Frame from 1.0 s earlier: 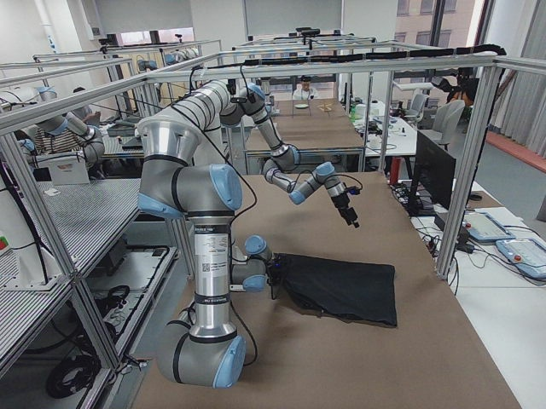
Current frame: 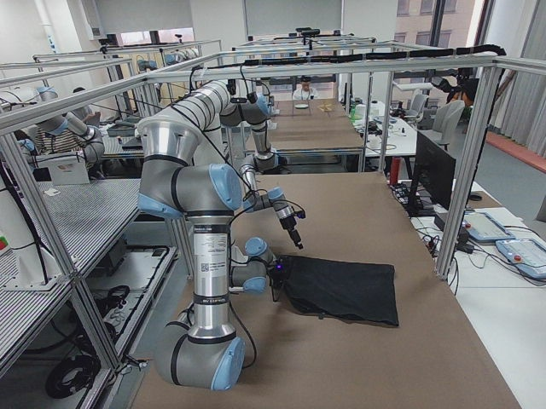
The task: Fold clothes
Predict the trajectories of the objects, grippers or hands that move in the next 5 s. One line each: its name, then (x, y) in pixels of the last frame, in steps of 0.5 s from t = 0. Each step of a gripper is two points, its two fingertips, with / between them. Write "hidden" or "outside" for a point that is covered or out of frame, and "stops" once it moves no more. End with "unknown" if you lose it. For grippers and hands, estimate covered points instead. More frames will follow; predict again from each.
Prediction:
black garment: (342, 290) (342, 290) (343, 290) (343, 291) (342, 290) (340, 289) (332, 290) (321, 292) (322, 294) (330, 296) (338, 297)
left gripper: (286, 286)/(288, 284) (286, 287)/(288, 285) (286, 288)/(288, 286) (286, 289)/(288, 286) (284, 289)/(287, 286) (281, 289)/(284, 286) (277, 287)/(279, 284) (272, 284)/(274, 281) (281, 285)/(284, 282) (299, 287)/(302, 285) (318, 290)/(321, 288)
right gripper: (299, 250)/(303, 247) (293, 254)/(296, 251) (286, 257)/(288, 255) (281, 260)/(283, 257) (279, 257)/(281, 255) (278, 252)/(279, 250) (276, 249)/(278, 247) (275, 246)/(277, 245) (285, 246)/(287, 245) (302, 246)/(304, 245) (319, 246)/(321, 245)

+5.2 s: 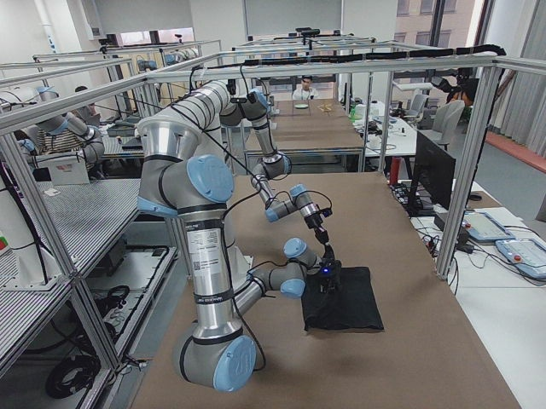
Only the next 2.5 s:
left gripper: (326, 291)/(329, 290) (335, 292)/(343, 289) (341, 295)/(351, 292) (348, 299)/(358, 297) (356, 305)/(365, 303) (363, 310)/(372, 308)
right gripper: (327, 246)/(329, 245) (331, 248)/(335, 246) (339, 250)/(344, 247) (346, 244)/(351, 242) (352, 235)/(357, 233) (358, 225)/(363, 223)

